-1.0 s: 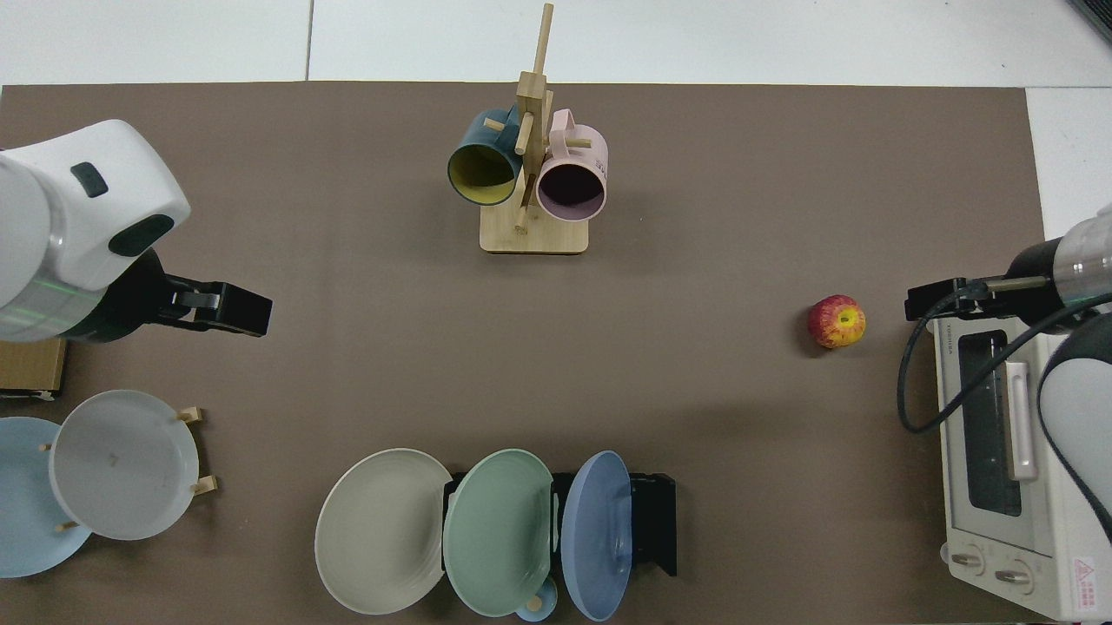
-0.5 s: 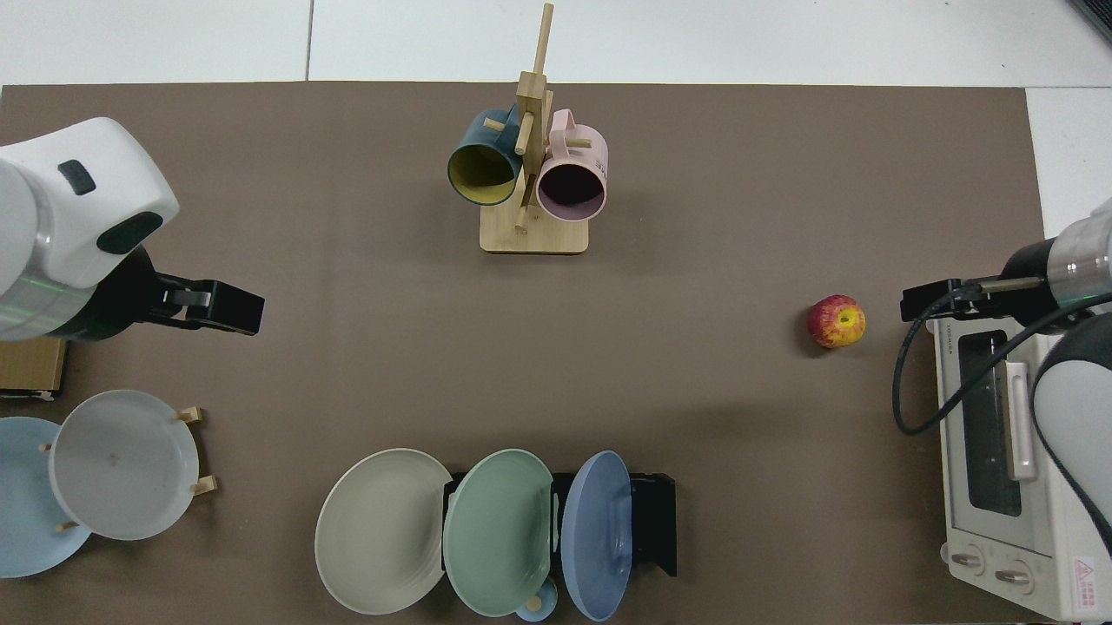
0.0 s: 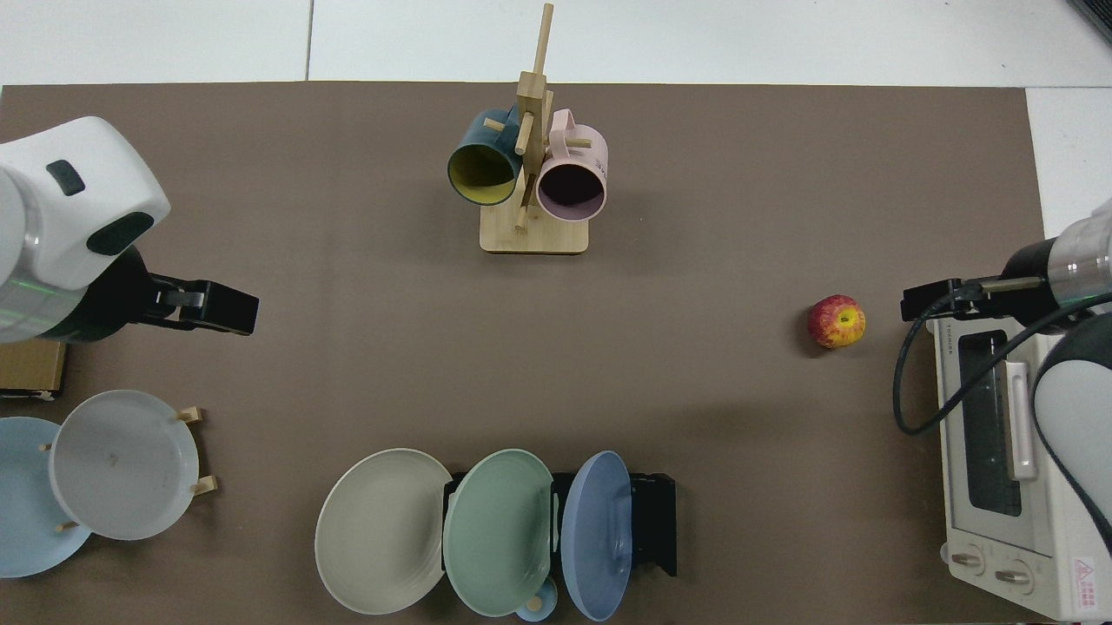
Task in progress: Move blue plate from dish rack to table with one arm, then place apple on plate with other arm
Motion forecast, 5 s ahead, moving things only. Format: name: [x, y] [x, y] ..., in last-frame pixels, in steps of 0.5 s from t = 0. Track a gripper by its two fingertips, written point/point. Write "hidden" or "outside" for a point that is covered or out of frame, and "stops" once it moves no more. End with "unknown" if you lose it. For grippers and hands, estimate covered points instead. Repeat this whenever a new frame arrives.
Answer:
blue plate: [596, 535] [596, 535] [596, 535] [596, 535] [596, 535] [596, 535] [596, 535] [588, 542] [548, 482] [509, 360] [513, 331]
red-yellow apple: [837, 321] [837, 321] [837, 321] [837, 321] [837, 321] [837, 321] [837, 321] [833, 324] [837, 325] [892, 306] [942, 316]
robot's left gripper: [243, 322]/[140, 312] [239, 326]/[136, 317] [345, 412]/[249, 396] [542, 488]/[456, 477] [594, 520]/[517, 511] [591, 529]/[557, 526] [575, 543]/[568, 543] [552, 525]/[544, 525] [484, 397]/[477, 398] [466, 350]/[462, 350] [467, 314]/[463, 315]
robot's right gripper: [995, 309]/[910, 312] [995, 309]/[910, 312] [995, 309]/[910, 312] [995, 305]/[911, 308] [940, 279]/[862, 283] [869, 281]/[805, 284] [853, 312]/[794, 314] [843, 326]/[802, 328] [859, 302]/[814, 304] [897, 289]/[846, 292] [962, 300]/[903, 304]

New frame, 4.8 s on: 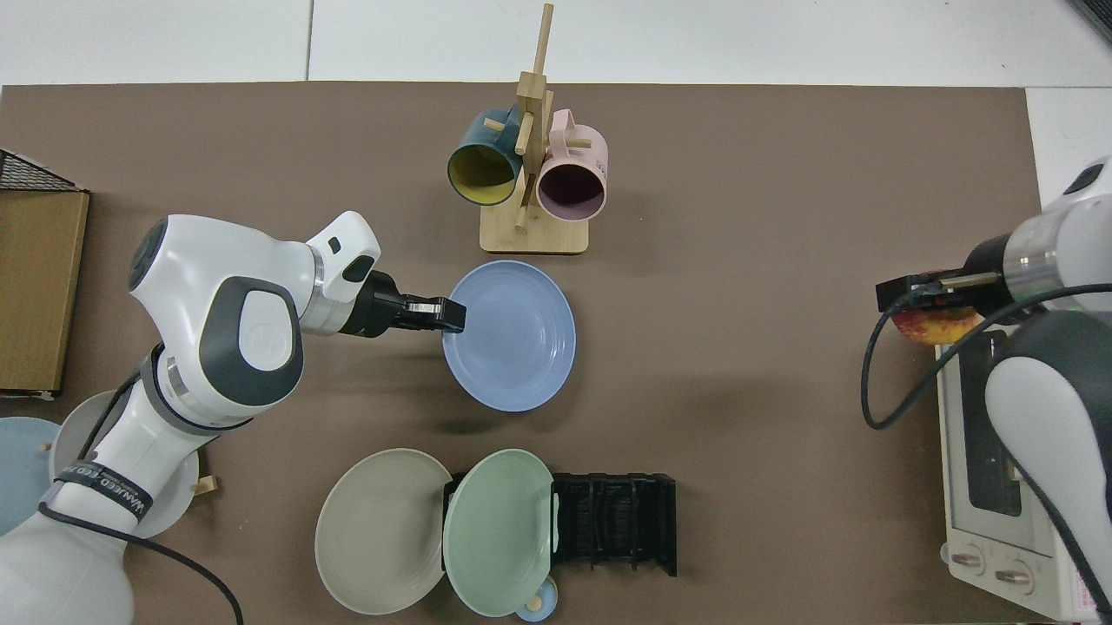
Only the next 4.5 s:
blue plate: [509, 335] [517, 327] [523, 333] [530, 339] stops
red-yellow apple: [937, 316] [948, 316] [934, 321] [895, 327] [751, 341] [602, 360] hidden [530, 351] stops
robot's left gripper: [467, 326]/[463, 326] [475, 316]/[471, 317] [490, 325]/[477, 326] [501, 327]/[463, 326] [402, 312]/[346, 303] [309, 334]/[232, 317] [288, 331]/[197, 308] [290, 332]/[191, 309] [285, 331]/[185, 308] [233, 317]/[132, 304]
robot's right gripper: [940, 298]/[884, 301] [958, 300]/[899, 304] [950, 305]/[892, 309] [893, 316]/[840, 322] [767, 325]/[717, 328] [629, 346]/[581, 344] [572, 350]/[528, 343] [566, 344]/[509, 336] [654, 281]/[584, 276] [867, 244]/[790, 246]

